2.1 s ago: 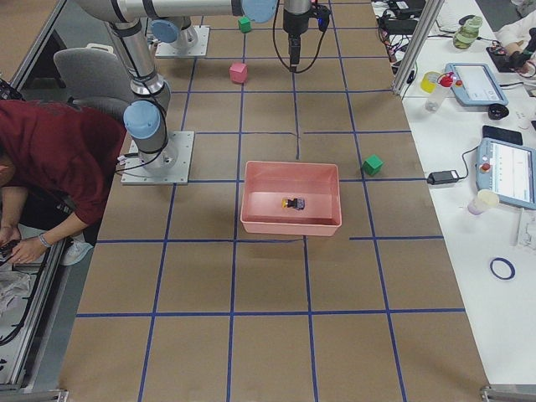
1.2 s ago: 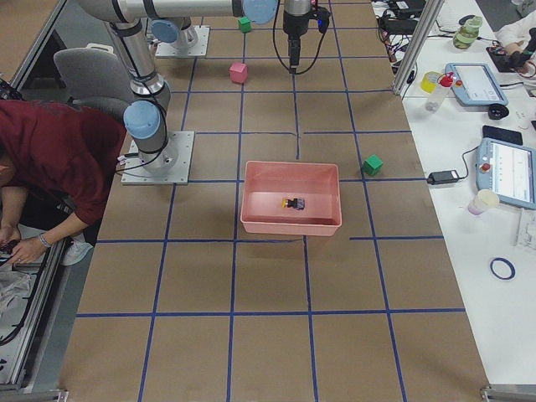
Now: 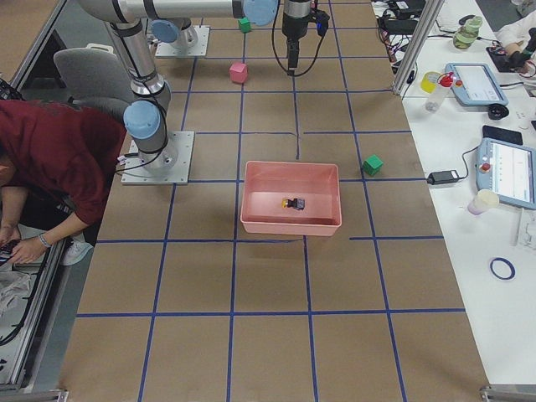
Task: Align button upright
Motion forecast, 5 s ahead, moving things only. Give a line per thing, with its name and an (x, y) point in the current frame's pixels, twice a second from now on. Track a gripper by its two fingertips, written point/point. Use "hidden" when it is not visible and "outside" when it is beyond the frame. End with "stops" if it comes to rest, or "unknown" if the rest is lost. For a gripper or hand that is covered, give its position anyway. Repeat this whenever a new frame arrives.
robot's right gripper: (290, 59)/(290, 75) (291, 63)/(291, 78) (295, 79)/(293, 96) (306, 123)/(303, 142) (306, 155)/(303, 175) (293, 167)/(290, 187) (288, 176)/(287, 197) (290, 187)/(289, 208) (291, 188)/(289, 210) (290, 192)/(289, 210) (293, 198)/(292, 206)

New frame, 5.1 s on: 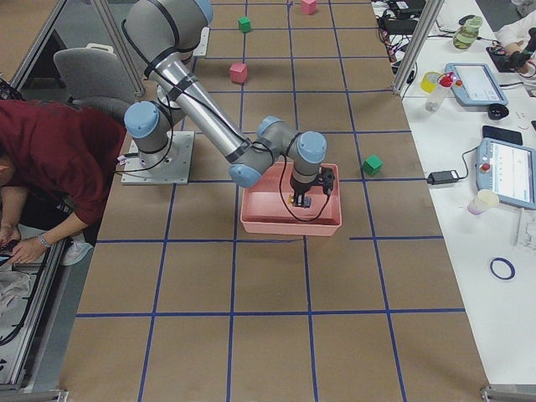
yellow-capped push button: (300, 200) (312, 172) (323, 143) (327, 119) (324, 100) (320, 95) (315, 89) (312, 85) stops
robot's right gripper: (296, 198)/(295, 205) (310, 187)/(310, 194) (325, 148)/(325, 154) (323, 114)/(323, 120) (321, 98)/(321, 103) (314, 85)/(314, 90) (310, 83)/(311, 88) (309, 81)/(311, 88) (309, 72)/(312, 86) (315, 78)/(316, 93) (295, 66)/(297, 82)

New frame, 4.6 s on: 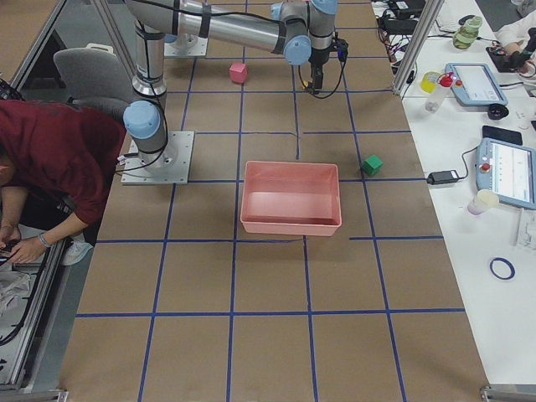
robot's left gripper: outside outside outside outside outside outside outside/(287, 10) (291, 26)/(292, 36) (297, 45)/(298, 55) (301, 65)/(302, 76) (303, 75)/(304, 87)
robot's right gripper: (314, 78)/(315, 94) (292, 64)/(294, 80) (286, 58)/(289, 75) (286, 55)/(289, 73) stops

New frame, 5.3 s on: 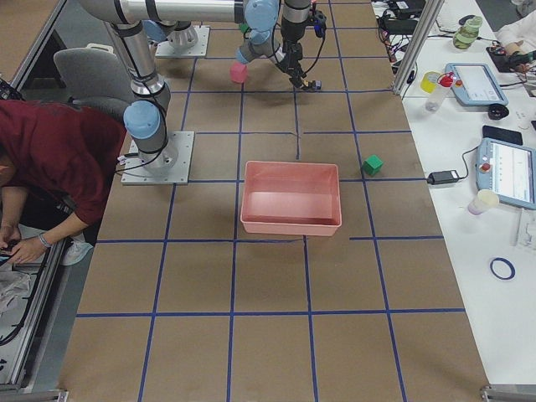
yellow-capped push button: (312, 85) (312, 85) (313, 82) (317, 76) (304, 78) (290, 81) (293, 82) (296, 83) stops
robot's left gripper: (304, 77)/(305, 89) (304, 81)/(304, 89) (305, 82)/(305, 87) (310, 73)/(311, 79) (300, 68)/(302, 74) (285, 74)/(288, 80) (290, 75)/(294, 80) (295, 74)/(300, 79) (295, 76)/(299, 81) (295, 71)/(302, 79) (296, 39)/(303, 51)

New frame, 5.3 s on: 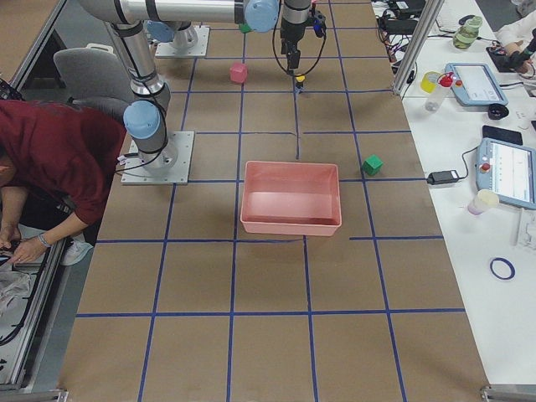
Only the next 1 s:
robot's left gripper: (290, 21)/(294, 33) outside/(275, 10) outside

